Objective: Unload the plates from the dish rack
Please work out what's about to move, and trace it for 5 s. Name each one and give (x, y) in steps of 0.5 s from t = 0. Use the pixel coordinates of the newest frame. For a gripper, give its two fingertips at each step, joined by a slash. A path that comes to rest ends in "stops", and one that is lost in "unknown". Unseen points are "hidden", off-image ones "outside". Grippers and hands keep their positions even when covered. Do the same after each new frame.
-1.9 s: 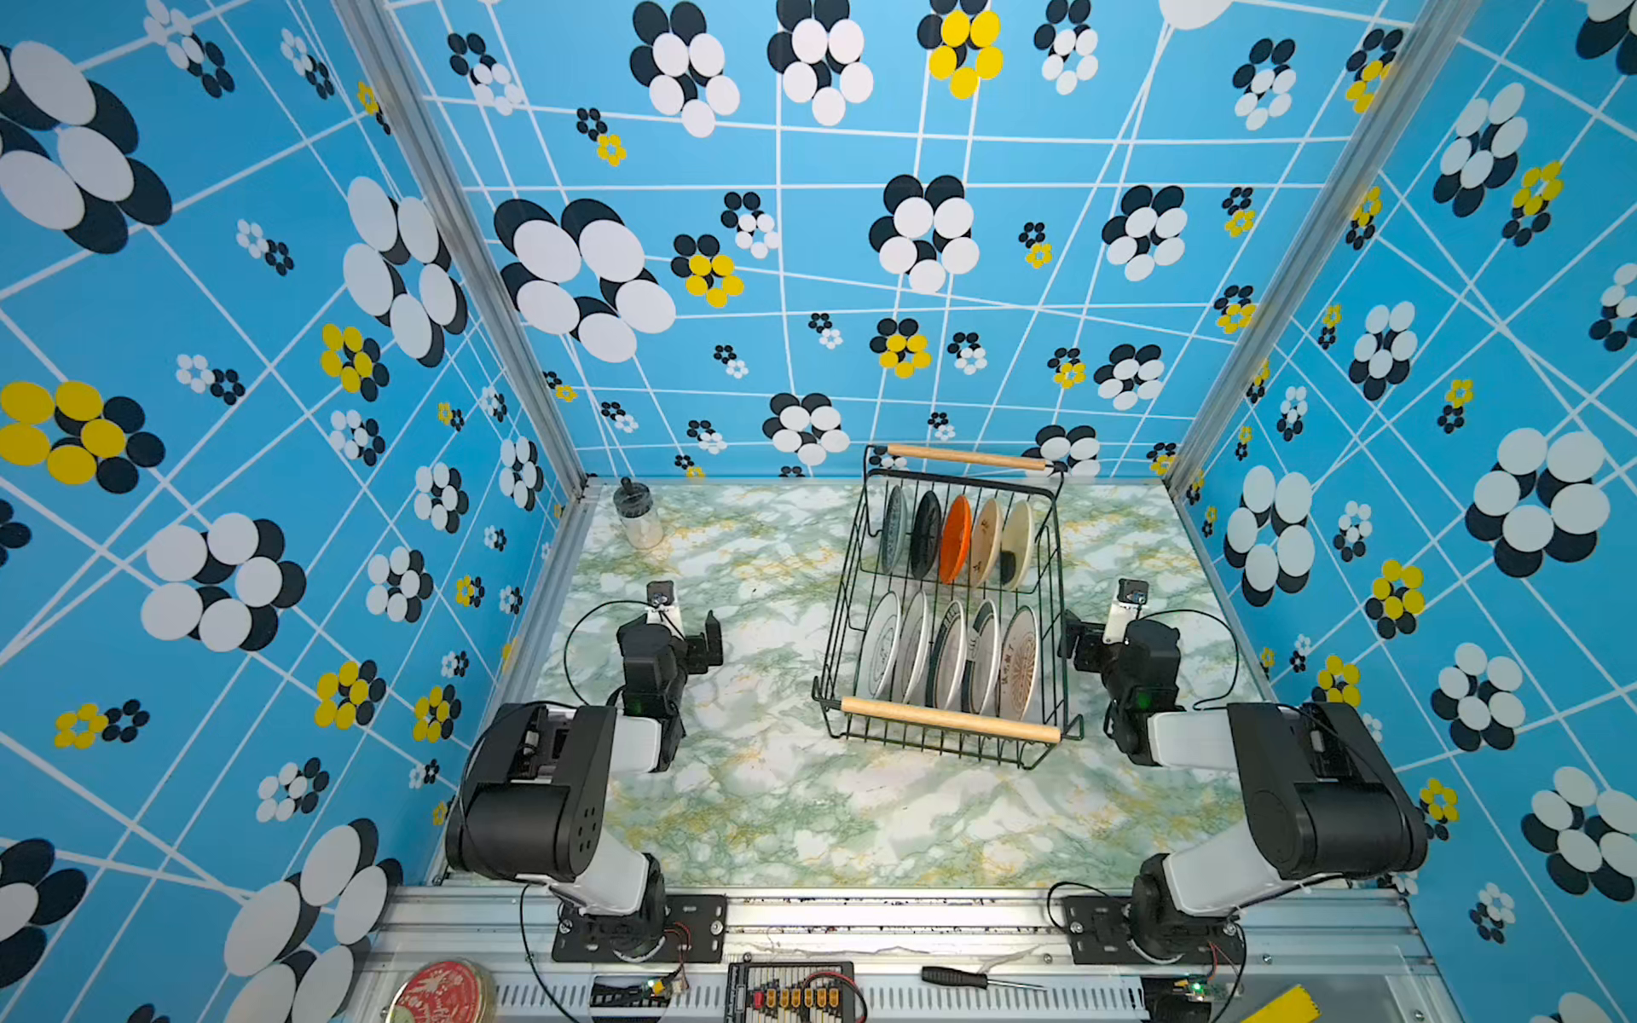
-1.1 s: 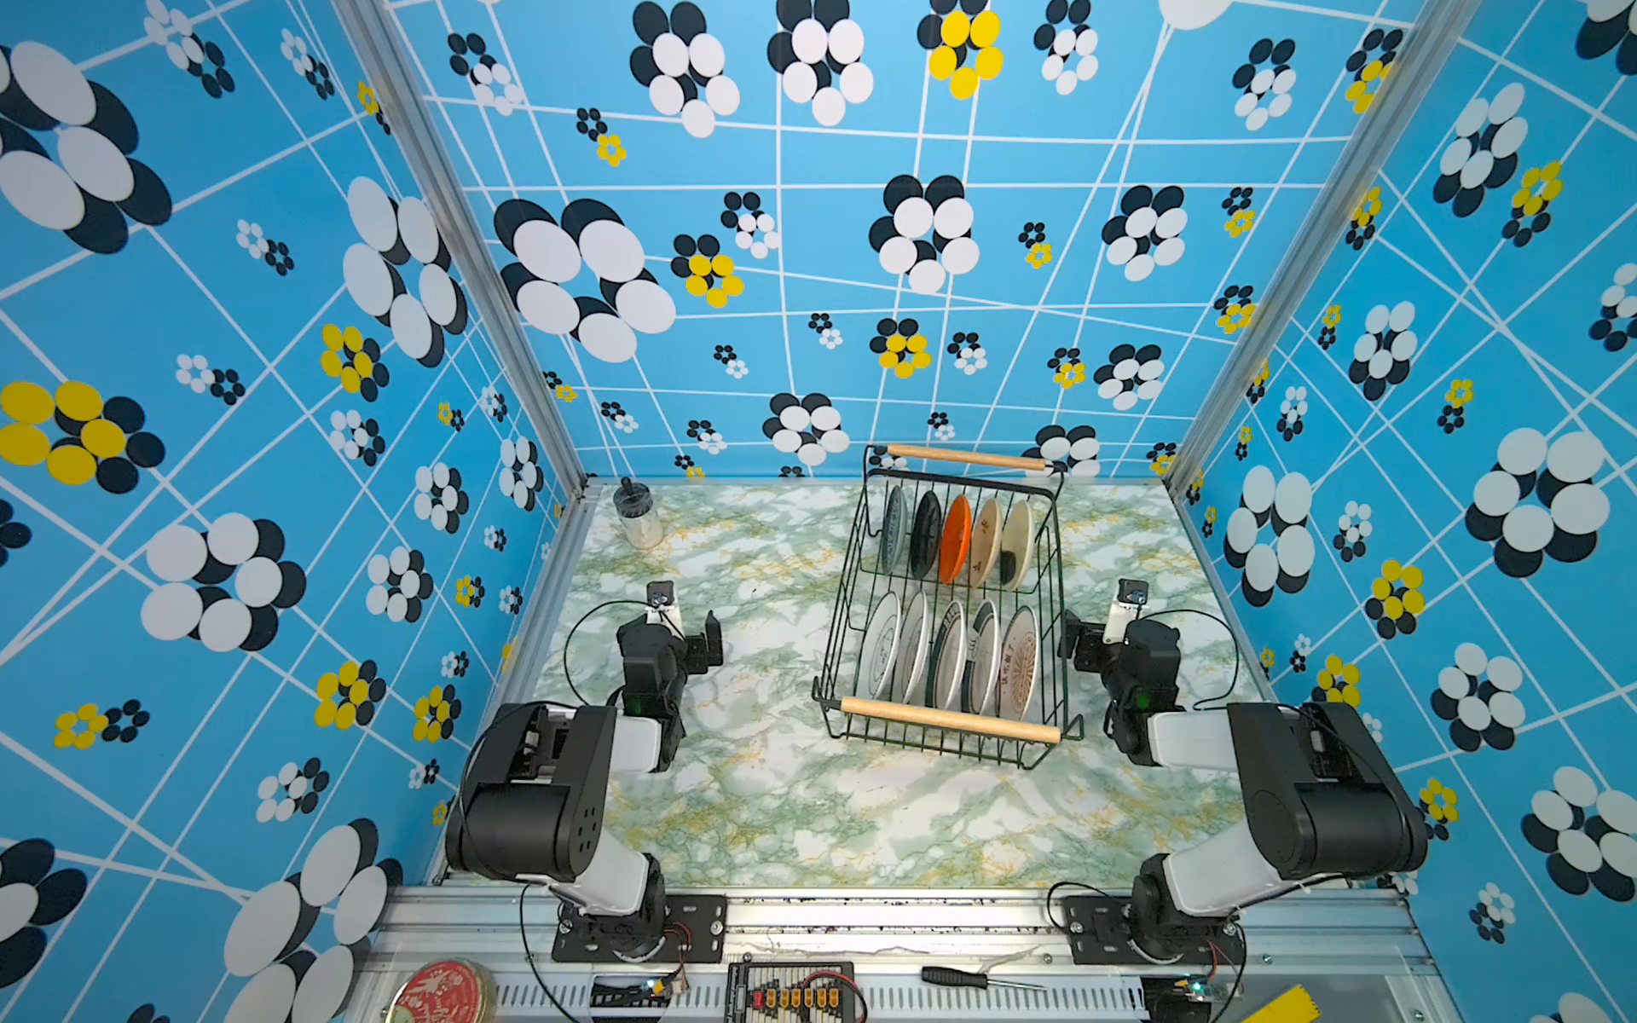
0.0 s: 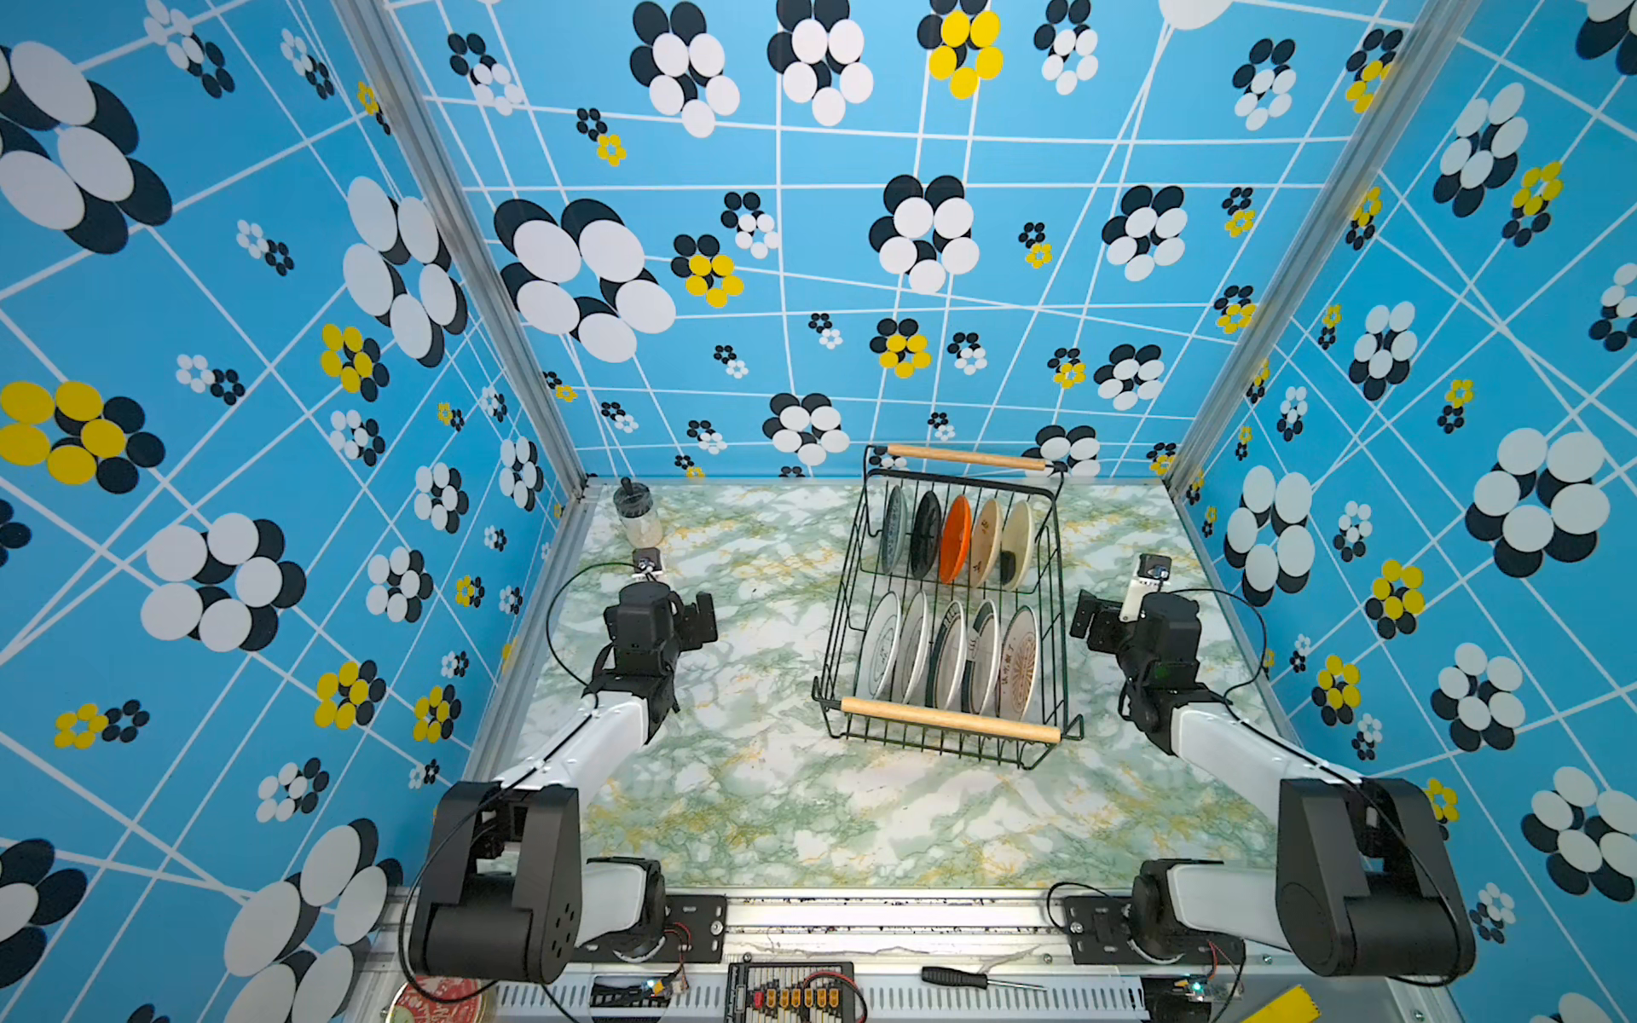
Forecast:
black wire dish rack with wooden handles: (949, 609) (949, 609) (949, 609) (949, 609) (949, 609) (949, 609) (946, 606) (941, 604) (914, 611) (891, 618) (882, 624)
white plate with dark rim: (880, 650) (880, 650) (880, 650) (880, 650) (880, 650) (880, 650) (876, 650) (872, 650) (858, 672) (846, 693) (845, 705)
white plate with central emblem: (913, 652) (913, 652) (913, 652) (913, 652) (913, 652) (913, 652) (910, 651) (905, 650) (888, 664) (875, 677) (873, 688)
robot's left gripper: (637, 605)/(701, 596) (640, 606)/(705, 585) (703, 634)/(772, 619) (757, 633)/(827, 629) (776, 598)/(842, 594) (802, 570)/(857, 571) (791, 568)/(841, 567) (730, 570)/(781, 564) (711, 562)/(764, 561) (704, 551)/(756, 554) (693, 540)/(742, 542)
robot's right gripper: (1088, 589)/(1153, 601) (1125, 579)/(1188, 610) (1098, 603)/(1158, 638) (1072, 624)/(1132, 654) (1069, 613)/(1114, 634) (1050, 597)/(1087, 612) (1040, 588)/(1060, 593) (1042, 581)/(1044, 581) (991, 554)/(992, 554) (952, 554)/(953, 553) (937, 556)/(943, 553)

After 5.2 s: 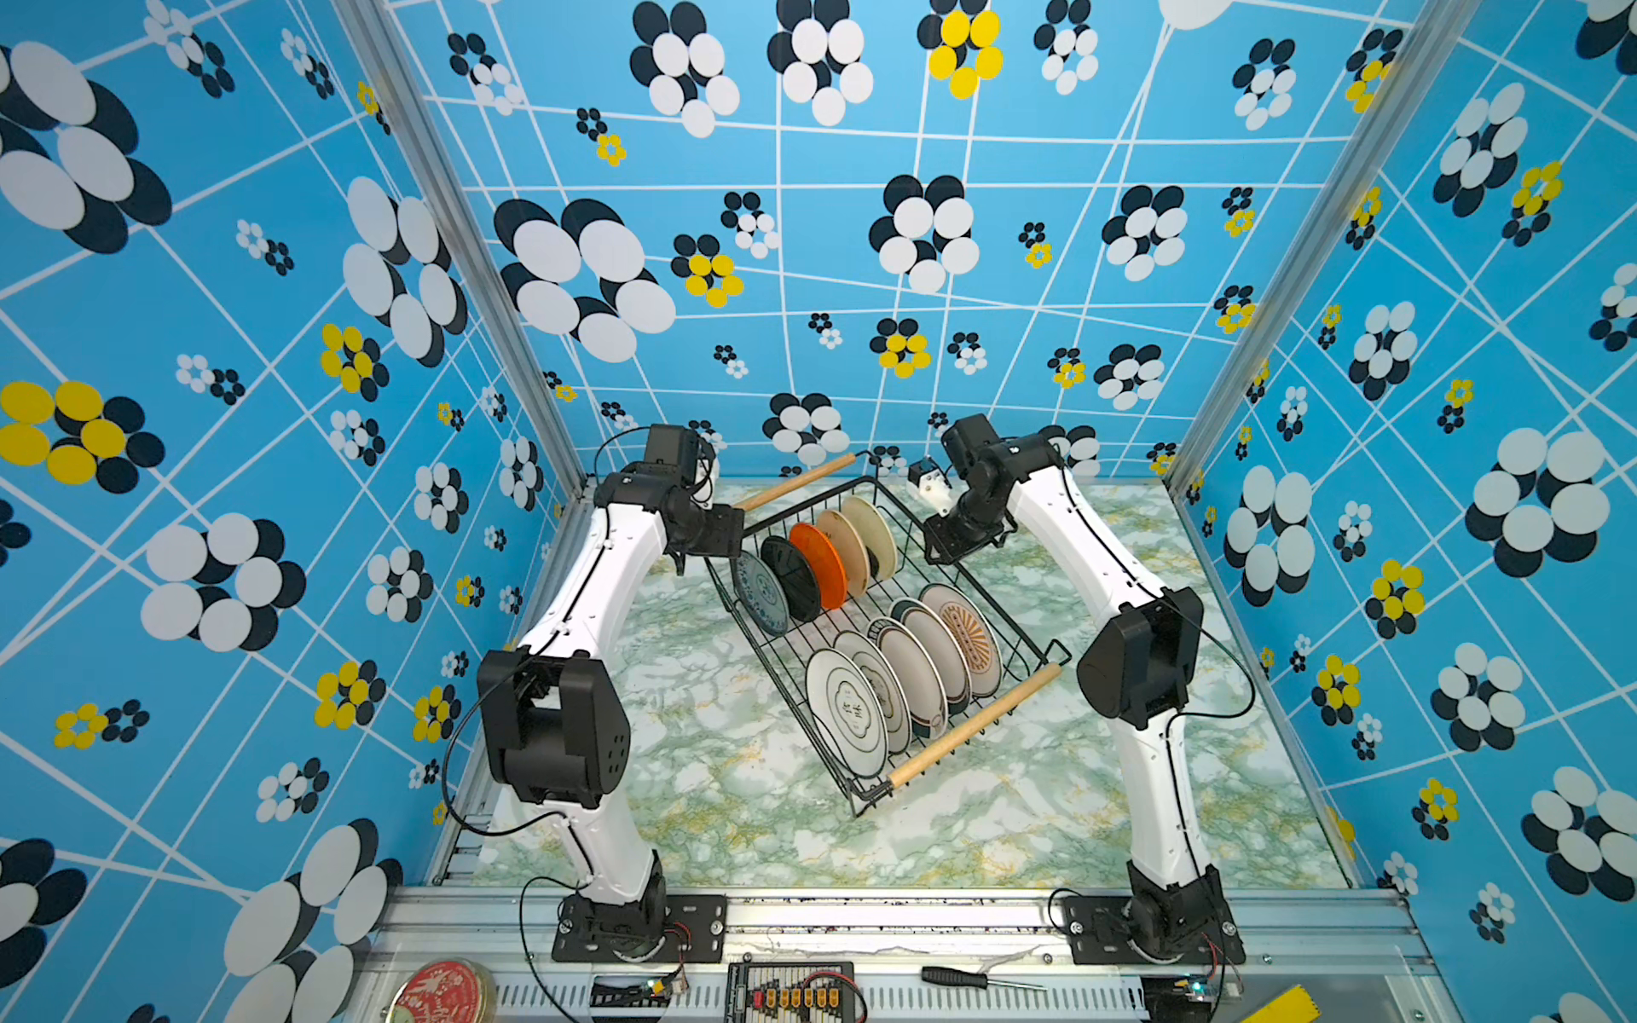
black wire dish rack with wooden handles: (877, 627) (877, 627) (877, 627) (877, 627) (877, 627) (877, 627) (876, 627) (868, 627) (843, 632) (825, 629) (813, 619)
robot's left gripper: (691, 538)/(740, 540) (678, 548)/(728, 547) (665, 556)/(718, 552) (685, 581)/(740, 579) (685, 599)/(741, 595) (689, 609)/(745, 605) (692, 617)/(747, 614) (684, 631)/(740, 625) (678, 638)/(735, 632) (678, 634)/(733, 627) (671, 610)/(724, 602)
robot's right gripper: (929, 555)/(946, 546) (960, 534)/(1000, 522) (1032, 590)/(1079, 598) (1053, 659)/(1095, 673) (1034, 668)/(1073, 683) (1019, 670)/(1055, 686) (1020, 671)/(1047, 685) (1017, 662)/(1040, 673) (1006, 630)/(1025, 637) (996, 586)/(1010, 589) (971, 552)/(982, 554)

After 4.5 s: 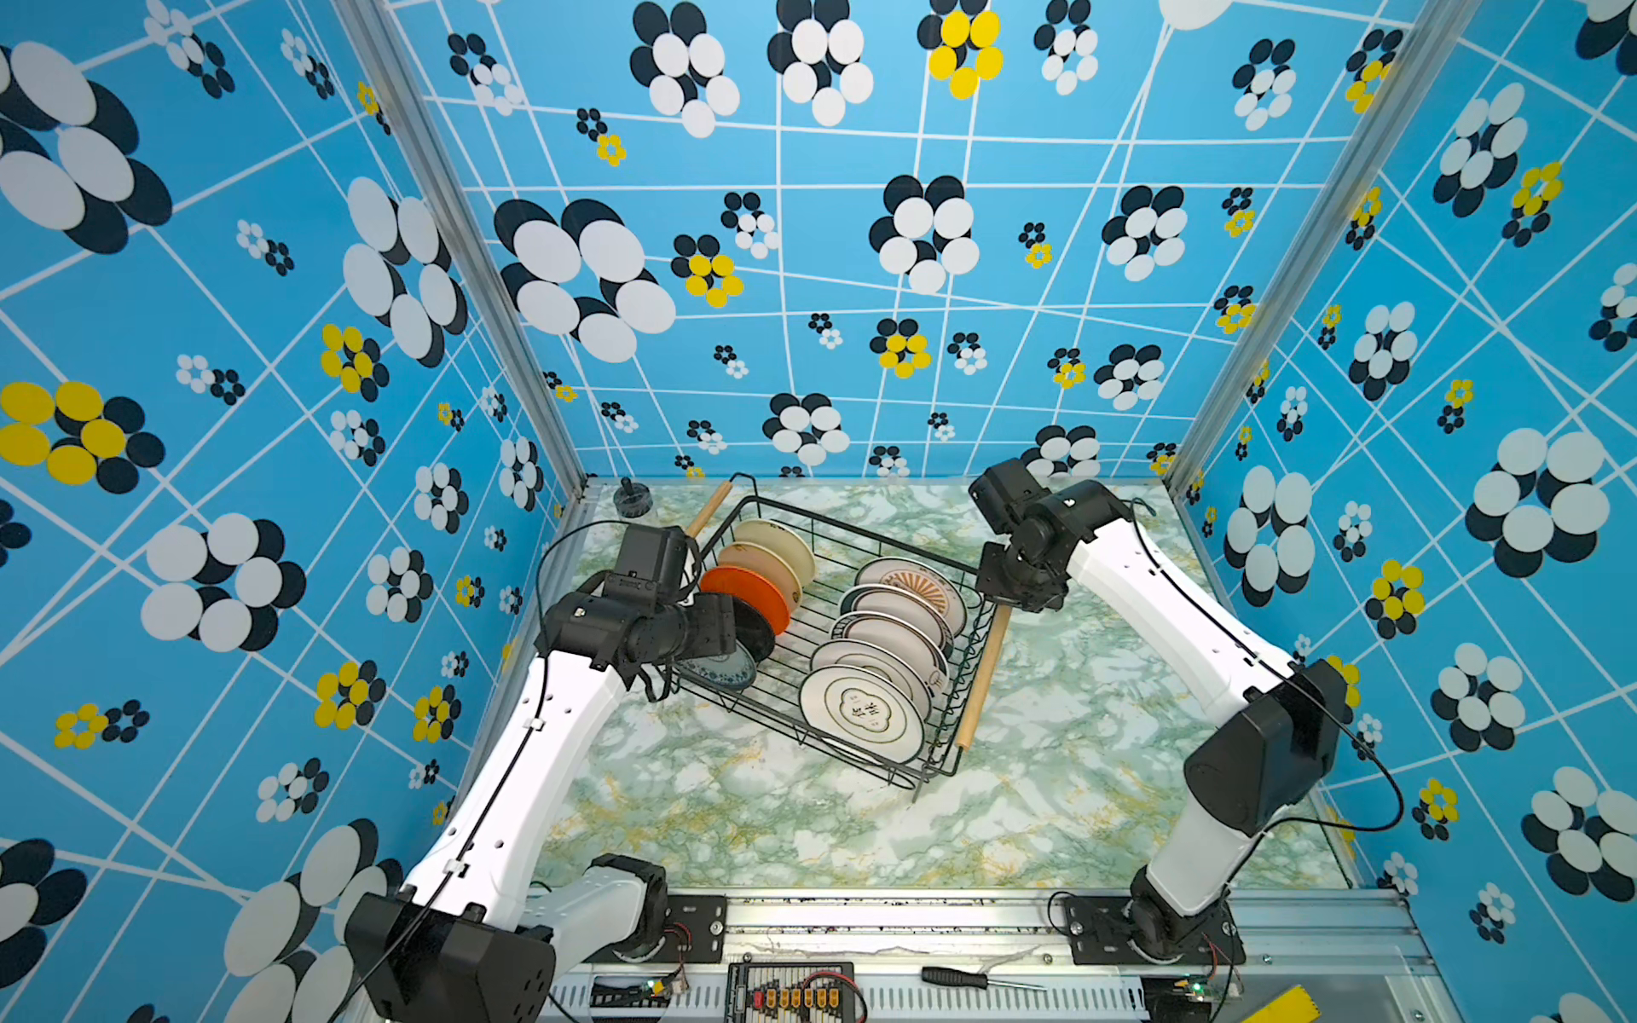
black wire dish rack with wooden handles: (826, 629) (813, 620) (801, 611) stops
white plate with dark rim: (859, 714) (859, 696) (859, 679) (859, 665) stops
white plate with central emblem: (870, 688) (865, 672) (860, 655) (857, 642) stops
robot's left gripper: (678, 633)/(733, 626) (671, 613)/(725, 605) (660, 587)/(711, 577) (669, 580)/(720, 574) (674, 583)/(728, 581) (713, 590)/(765, 595) (729, 590)/(784, 603) (758, 603)/(816, 633) (797, 604)/(846, 647) (822, 616)/(858, 667) (835, 619)/(863, 669)
robot's right gripper: (998, 589)/(1012, 593) (972, 554)/(983, 556) (959, 525)/(970, 526) (948, 513)/(958, 514) (936, 507)/(946, 508) (933, 505)/(945, 505) (917, 497)/(948, 498) (912, 505)/(970, 507) (965, 543)/(1028, 543) (1014, 628)/(1077, 633) (1006, 635)/(1067, 640)

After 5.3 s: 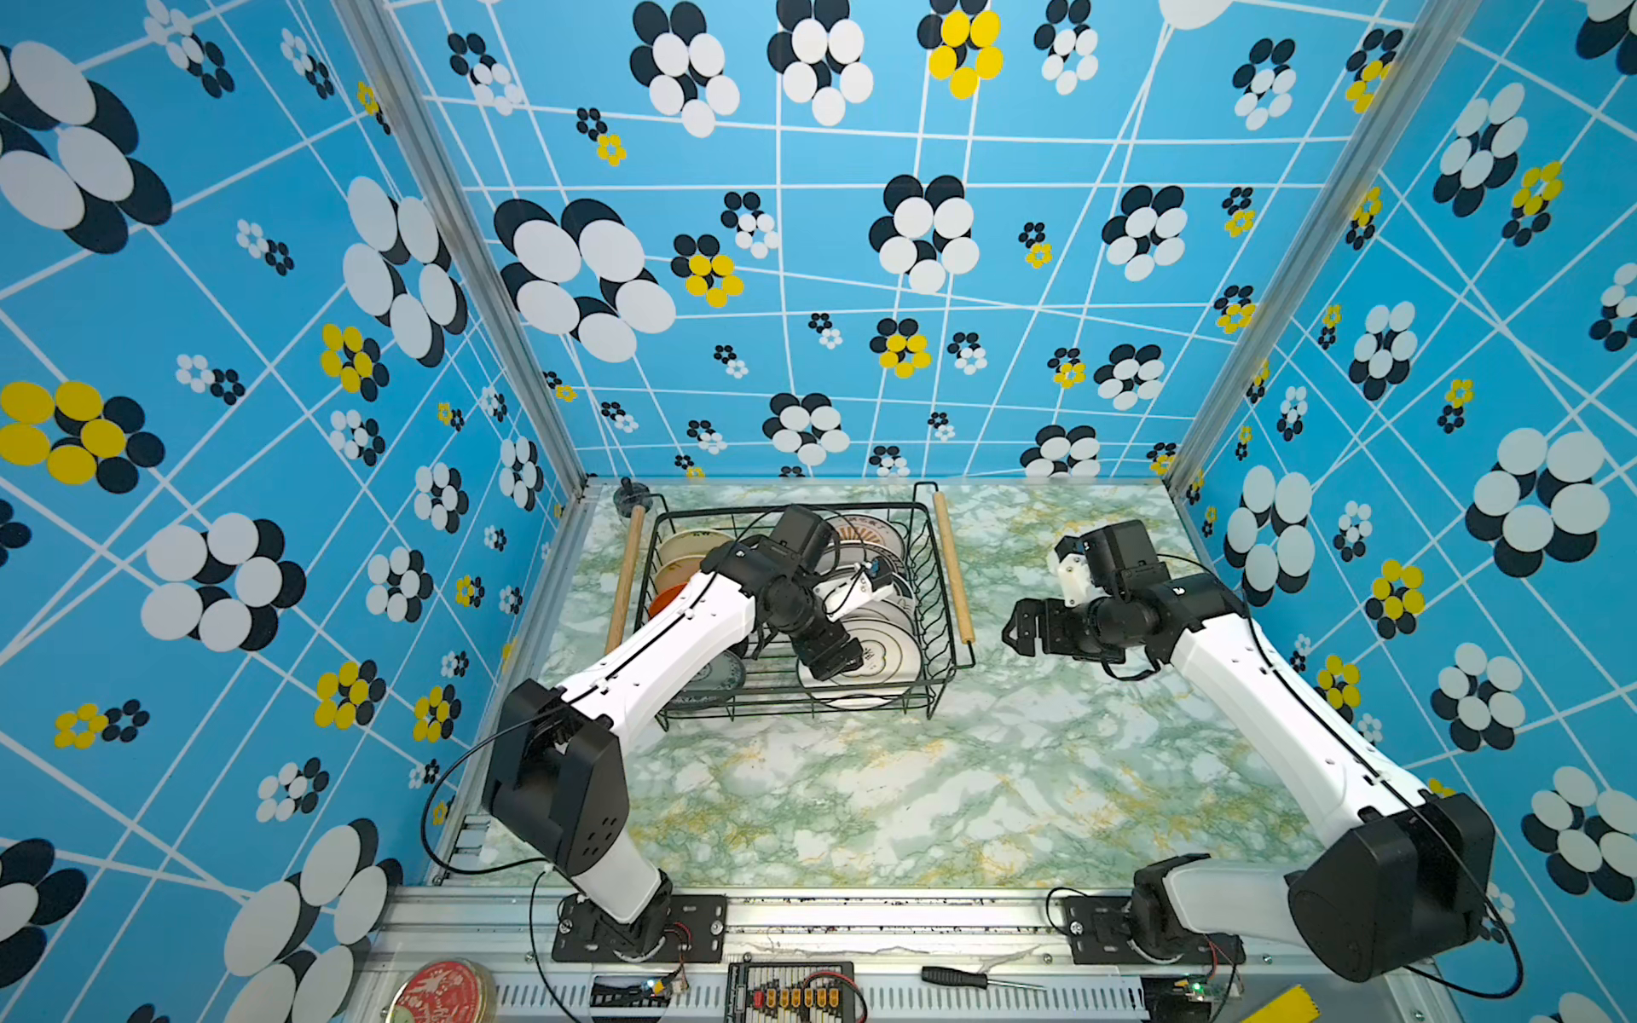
white plate with dark rim: (859, 665) (859, 665) (859, 665) (859, 665) (862, 665) (862, 665) (864, 655) (872, 605) (877, 572) (886, 574) (905, 566)
robot's left gripper: (835, 620)/(860, 665) (842, 619)/(858, 649) (844, 629)/(855, 650) (846, 637)/(853, 650) (846, 643)/(848, 648) (846, 646)/(848, 651) (844, 635)/(846, 639) (849, 587)/(852, 591) (847, 573)/(852, 572) (854, 584)/(858, 582) (877, 580)/(881, 577)
robot's right gripper: (1005, 633)/(1066, 638) (1010, 641)/(1070, 648) (1016, 651)/(1076, 659) (1019, 650)/(1080, 658) (1024, 653)/(1085, 661) (1026, 652)/(1087, 660) (1027, 650)/(1089, 659) (1038, 608)/(1103, 617) (1020, 580)/(1068, 598) (997, 566)/(1018, 588) (975, 557)/(987, 578)

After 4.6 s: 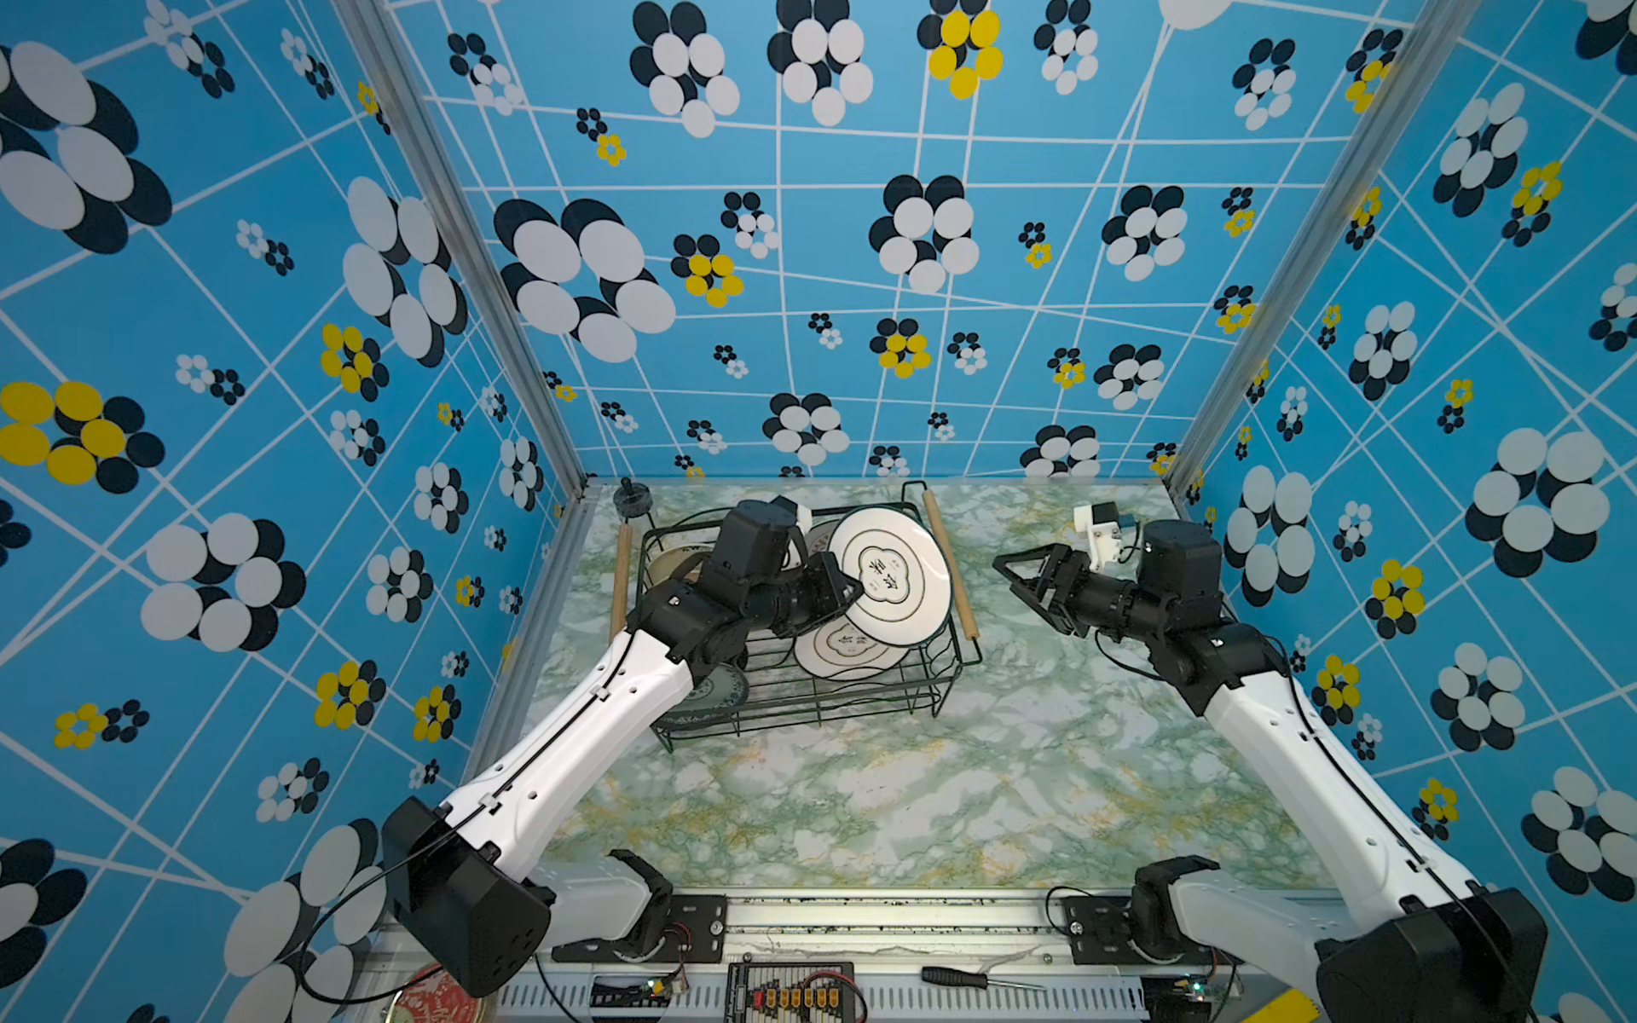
white plate with dark rim: (888, 575) (909, 564) (931, 552) (945, 543) (948, 544) (1025, 522) (1102, 541) (1108, 591) (1106, 598) (1103, 604) (1092, 608)
robot's left gripper: (859, 590)/(863, 588) (882, 578)/(886, 575) (909, 573)/(912, 570) (917, 567)/(921, 562) (904, 583)/(936, 561) (807, 575)/(862, 556) (769, 585)/(833, 579) (769, 597)/(834, 591) (765, 597)/(832, 595) (743, 596)/(813, 594) (742, 606)/(811, 601)
robot's right gripper: (995, 561)/(1011, 582) (970, 556)/(981, 577) (962, 550)/(966, 563) (965, 550)/(966, 554) (968, 554)/(969, 557) (1049, 523)/(1051, 526) (1145, 549)/(1147, 553) (1129, 598)/(1131, 602) (1128, 610)/(1130, 614) stops

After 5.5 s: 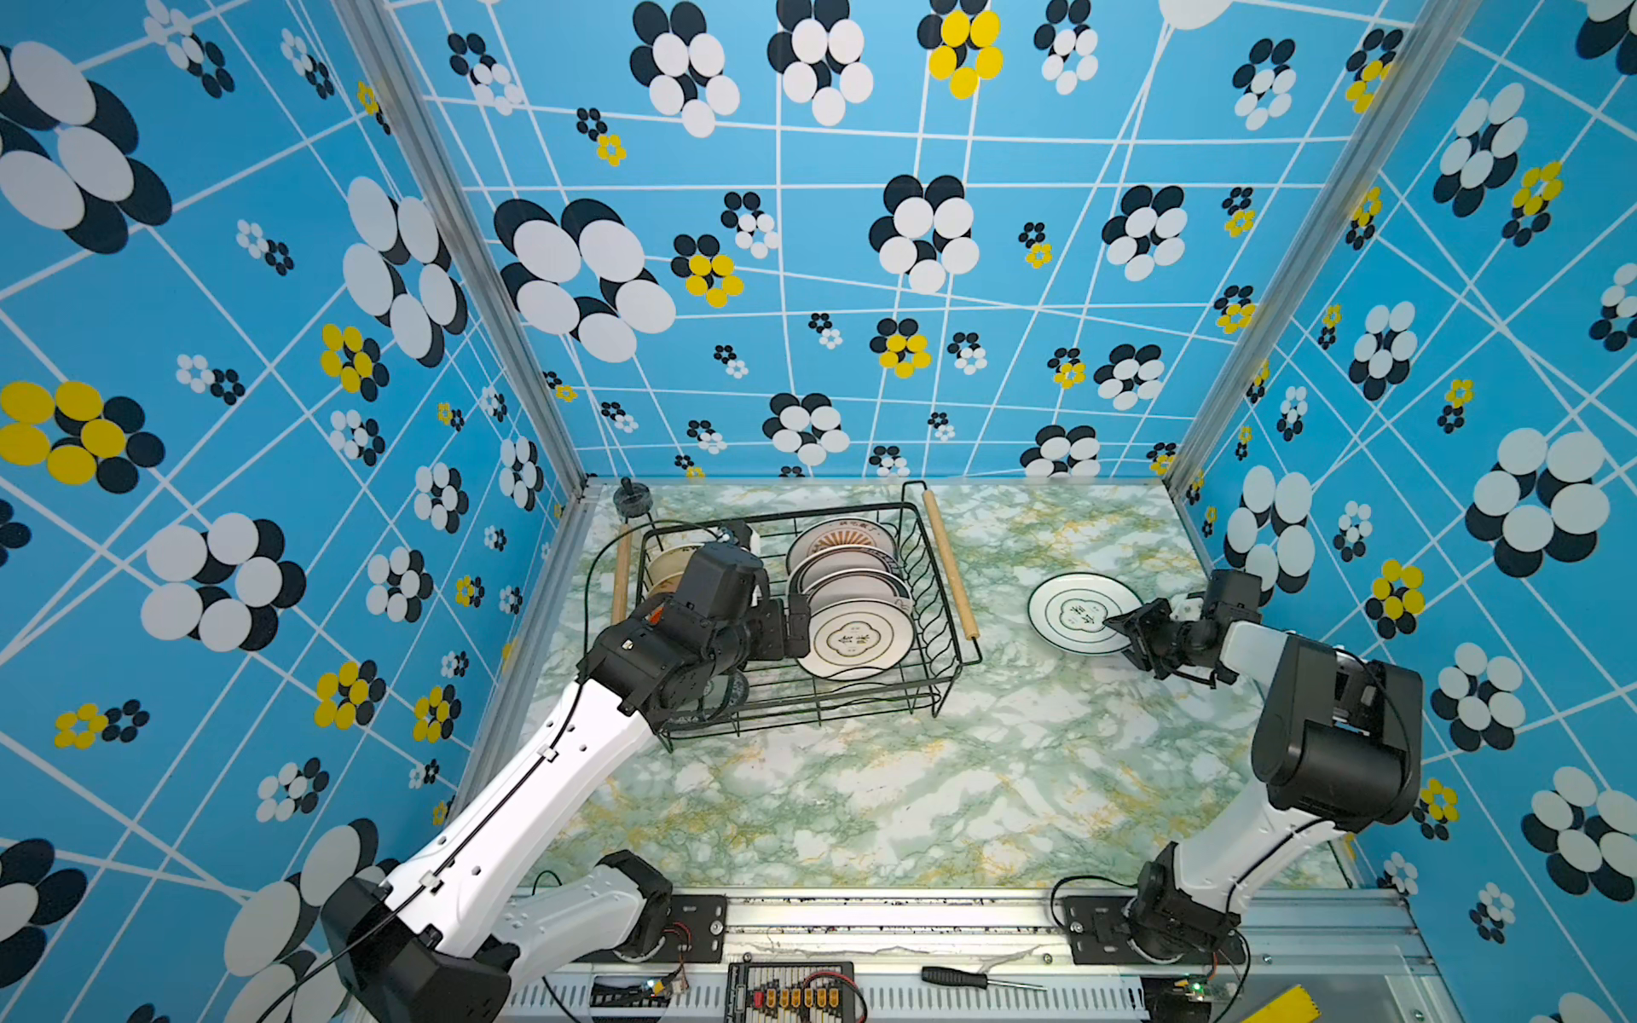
white plate with central emblem: (854, 639) (854, 639) (854, 639) (854, 639) (854, 639) (854, 639) (854, 639) (855, 638) (856, 636) (858, 628) (864, 598)
robot's left gripper: (738, 615)/(808, 614) (735, 624)/(806, 627) (750, 629)/(818, 640) (789, 597)/(846, 628) (820, 592)/(856, 625) (833, 600)/(861, 628) (837, 605)/(855, 622) (840, 610)/(848, 618) (839, 612)/(844, 617) (837, 606)/(841, 609) (842, 579)/(845, 583)
robot's right gripper: (1110, 619)/(1117, 636) (1105, 627)/(1119, 656) (1109, 630)/(1135, 677) (1122, 648)/(1159, 699) (1121, 642)/(1161, 691) (1116, 641)/(1155, 688) stops

